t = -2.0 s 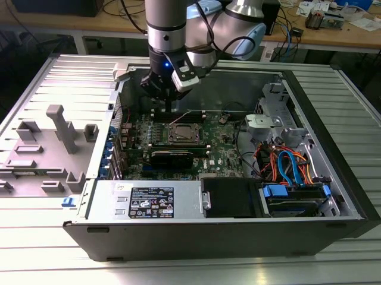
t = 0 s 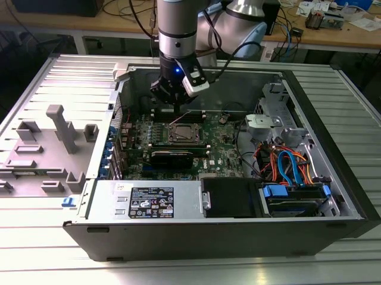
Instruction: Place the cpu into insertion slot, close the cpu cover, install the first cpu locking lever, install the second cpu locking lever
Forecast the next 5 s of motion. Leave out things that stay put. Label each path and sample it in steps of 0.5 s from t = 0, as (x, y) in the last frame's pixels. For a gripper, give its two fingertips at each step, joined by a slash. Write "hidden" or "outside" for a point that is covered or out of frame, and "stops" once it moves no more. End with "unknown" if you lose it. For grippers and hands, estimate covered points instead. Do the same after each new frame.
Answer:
gripper: (177, 114)/(177, 114) (179, 114)/(179, 114) (181, 114)/(181, 114) (182, 114)/(182, 114) (183, 113)/(182, 113) (184, 114)/(184, 114) (185, 115)/(184, 115) (186, 116)/(186, 116) (186, 117)/(186, 117) stops

